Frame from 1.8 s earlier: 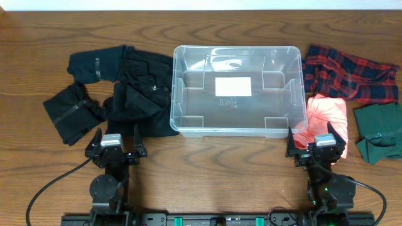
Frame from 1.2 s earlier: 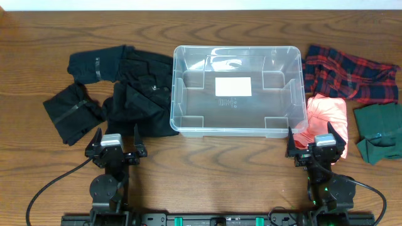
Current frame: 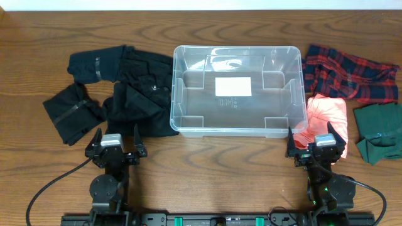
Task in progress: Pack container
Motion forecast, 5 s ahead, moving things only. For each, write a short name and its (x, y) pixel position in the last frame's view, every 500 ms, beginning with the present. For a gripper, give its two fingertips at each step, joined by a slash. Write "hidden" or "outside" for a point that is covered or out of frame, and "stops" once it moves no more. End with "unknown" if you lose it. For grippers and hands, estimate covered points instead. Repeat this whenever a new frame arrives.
large black garment: (142, 95) (142, 95) (142, 95) (142, 95) (142, 95) (142, 95) (142, 95) (142, 95) (142, 96) (125, 77) (134, 59)
robot's left gripper: (100, 129)/(134, 126) (89, 120)/(127, 116) (62, 101)/(110, 98) (89, 60)/(129, 69) (106, 67)/(139, 75) (91, 80)/(121, 75) (109, 94)/(135, 87) (117, 100)/(138, 94) (128, 99)/(130, 98) (112, 75)/(114, 75) (111, 49)/(114, 48)

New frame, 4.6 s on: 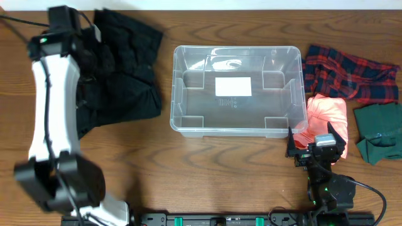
large black garment: (121, 72) (138, 55) (190, 55) (212, 64) (224, 72) (222, 78) (219, 79) (217, 80) (217, 86) (217, 91) (217, 91)
robot's left gripper: (107, 69)/(109, 68) (121, 47)/(124, 46) (174, 49)/(176, 48) (203, 62)/(205, 61) (212, 73)/(214, 73) (207, 81)/(210, 80) (204, 82)/(207, 82) (198, 84)/(214, 80) (189, 78)/(212, 75) (204, 74)/(205, 74) (202, 80)/(202, 80)

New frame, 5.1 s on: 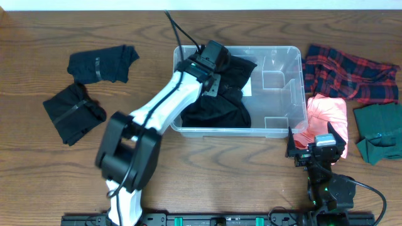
robot's left gripper: (201, 84)/(201, 84) (199, 87)/(199, 88) (193, 69)/(193, 69) (198, 94)/(199, 94) (200, 111)/(201, 111) (202, 107)/(203, 108) (188, 73)/(188, 73) (130, 66)/(131, 66) (84, 78)/(88, 76) (65, 92)/(82, 83) (70, 103)/(88, 94)

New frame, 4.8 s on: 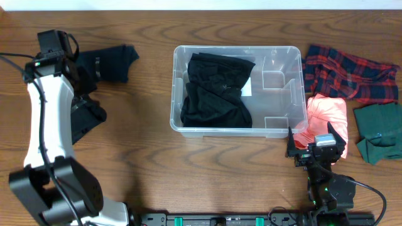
small black taped clothing bundle: (74, 113) (74, 113) (74, 113) (74, 113) (74, 113) (74, 113) (74, 113) (74, 113) (74, 113) (76, 106) (88, 72)
robot's left gripper: (68, 97)/(85, 89) (62, 112)/(87, 96) (69, 121)/(92, 105) (75, 124)/(97, 107) (75, 124)/(97, 107) (75, 124)/(97, 107) (74, 124)/(98, 107) (76, 123)/(95, 109) (81, 120)/(91, 113) (84, 118)/(86, 117) (82, 90)/(84, 89)

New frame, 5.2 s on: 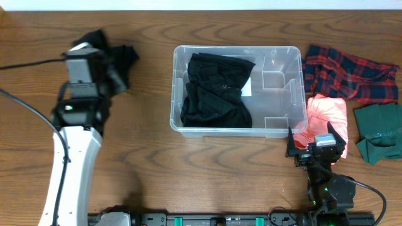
small black taped clothing bundle: (93, 58) (187, 54) (249, 57) (263, 71) (272, 82) (266, 80) stops
robot's left gripper: (106, 75)/(109, 74) (191, 64)/(194, 64) (248, 82)/(250, 85) (258, 81)/(259, 83) (258, 83)/(258, 85) (251, 80)/(252, 82) (247, 65)/(257, 92) (264, 58)/(276, 89) (270, 73)/(270, 74) (269, 73)/(270, 73) (273, 79)/(274, 79)

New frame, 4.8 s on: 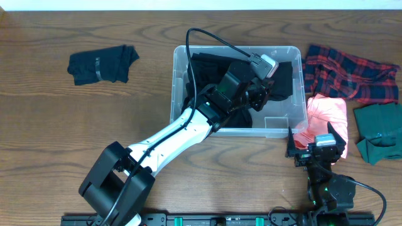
small black taped clothing bundle: (266, 81) (266, 81) (266, 84) (265, 87) stops
robot's left gripper: (272, 79)/(272, 80) (271, 86)/(271, 87) (266, 92)/(267, 92) (274, 75)/(275, 75) (274, 68)/(274, 68) (262, 82)/(263, 82) (264, 72)/(265, 72) (224, 39)/(224, 39) (134, 26)/(137, 26) (94, 45)/(123, 41) (100, 61)/(127, 65)

